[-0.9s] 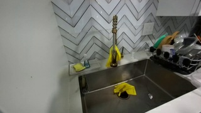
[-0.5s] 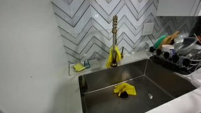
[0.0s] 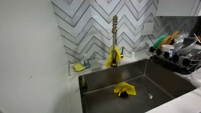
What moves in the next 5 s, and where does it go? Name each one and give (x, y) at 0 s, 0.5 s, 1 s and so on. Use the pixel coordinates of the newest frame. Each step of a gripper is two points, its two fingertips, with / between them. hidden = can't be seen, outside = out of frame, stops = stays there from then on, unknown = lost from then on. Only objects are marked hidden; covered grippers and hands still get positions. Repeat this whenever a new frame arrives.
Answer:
clear plastic container: (198, 80) (198, 80) (198, 80) (198, 80) (198, 80) hidden hidden hidden hidden (197, 37) (196, 37)

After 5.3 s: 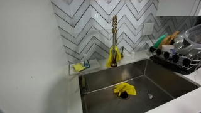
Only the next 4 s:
clear plastic container: (195, 37) (193, 37) (189, 36) (186, 35) (187, 39) (188, 46) stops
gripper: outside outside outside outside outside/(200, 34) outside/(195, 32) outside/(198, 33) outside outside

